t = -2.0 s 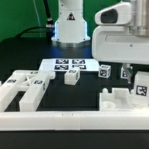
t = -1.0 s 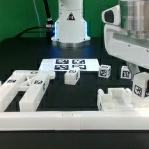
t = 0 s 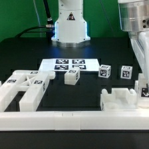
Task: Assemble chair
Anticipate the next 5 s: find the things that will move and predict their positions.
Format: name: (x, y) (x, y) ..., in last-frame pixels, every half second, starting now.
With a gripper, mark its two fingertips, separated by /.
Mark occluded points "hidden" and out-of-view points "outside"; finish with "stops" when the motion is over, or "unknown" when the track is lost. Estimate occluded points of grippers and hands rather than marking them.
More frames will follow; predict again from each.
gripper: (148, 84)/outside (141, 77)/outside (133, 79)/outside (130, 82)/outside (134, 84)/outside (138, 83)/outside (140, 83)/outside (142, 83)/outside (144, 83)/outside (138, 77)/outside (134, 79)/outside

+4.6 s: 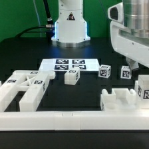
gripper: (137, 78)/outside (131, 79)/outside (130, 81)/outside (136, 82)/outside (139, 82)/outside (143, 81)/outside (147, 82)/outside (142, 80)/outside (135, 81)/outside (133, 84)/outside (133, 86)/outside

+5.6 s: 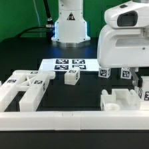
gripper: (141, 85)/outside (141, 84)/outside (143, 84)/outside (143, 84)/outside (134, 82)/outside (131, 84)/outside (132, 86)/outside (137, 87)/outside (139, 87)/outside (139, 85)/outside (141, 84)/outside

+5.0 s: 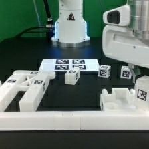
white chair leg: (144, 95) (144, 95) (144, 95) (144, 95) (144, 95) (142, 95) (143, 95) (141, 95) (128, 94) (131, 94) (131, 94)
white chair seat: (125, 104) (125, 104) (125, 104) (125, 104) (125, 104) (123, 104) (123, 103) (122, 102) (113, 98) (115, 100) (115, 100)
gripper: (141, 84)/outside (138, 83)/outside (132, 83)/outside (131, 87)/outside (133, 90)/outside (140, 89)/outside (138, 88)/outside (135, 87)/outside (124, 85)/(138, 89) (117, 80)/(146, 88) (103, 62)/(134, 68)

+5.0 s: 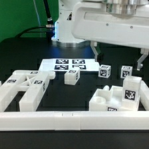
gripper: (103, 62)/(134, 68) (103, 64)/(134, 70) (74, 60)/(101, 63) (73, 60)/(100, 63) (58, 63)/(84, 65) (52, 62)/(76, 64) (49, 63)/(73, 65) (54, 63)/(78, 64) (55, 62)/(77, 63) (57, 69)/(80, 71) (60, 74)/(82, 75)

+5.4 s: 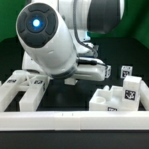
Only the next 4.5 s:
white chair leg: (72, 76) (70, 71) (67, 65) (66, 62) (67, 66) (69, 70) (80, 73) (95, 75) (104, 78) (102, 79)
gripper: (63, 77)/(77, 78) (63, 75)/(73, 76) (61, 56)/(73, 56) (59, 61)/(71, 61) (58, 60)/(71, 60) (57, 62)/(71, 62) (66, 64)/(81, 64) (90, 66)/(105, 66) (97, 66)/(112, 66) (95, 68)/(110, 68)

